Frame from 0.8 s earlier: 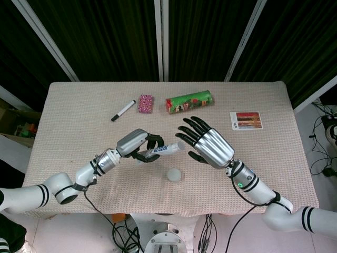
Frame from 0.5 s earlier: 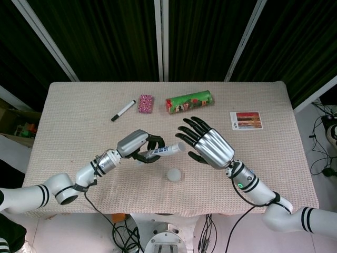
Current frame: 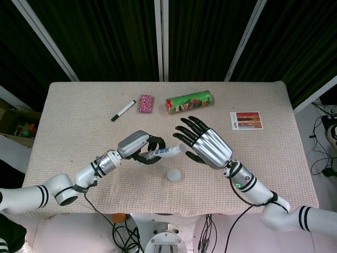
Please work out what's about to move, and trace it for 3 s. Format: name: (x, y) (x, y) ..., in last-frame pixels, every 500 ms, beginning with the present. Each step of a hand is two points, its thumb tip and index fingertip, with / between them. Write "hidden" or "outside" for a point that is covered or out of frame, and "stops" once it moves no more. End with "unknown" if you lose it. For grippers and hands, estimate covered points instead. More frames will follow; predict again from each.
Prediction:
white toothpaste tube: (161, 153) (161, 155) (161, 157) (153, 150) (140, 145) (136, 141) (136, 139)
left robot hand: (160, 157)/(162, 148) (161, 159)/(163, 150) (162, 161)/(164, 152) (154, 154)/(155, 146) (139, 149)/(141, 141) (114, 143)/(117, 127) (93, 138)/(95, 114)
right robot hand: (186, 152)/(173, 134) (185, 150)/(172, 132) (177, 150)/(163, 133) (189, 146)/(177, 127) (223, 146)/(217, 124) (250, 151)/(250, 128) (270, 156)/(273, 133)

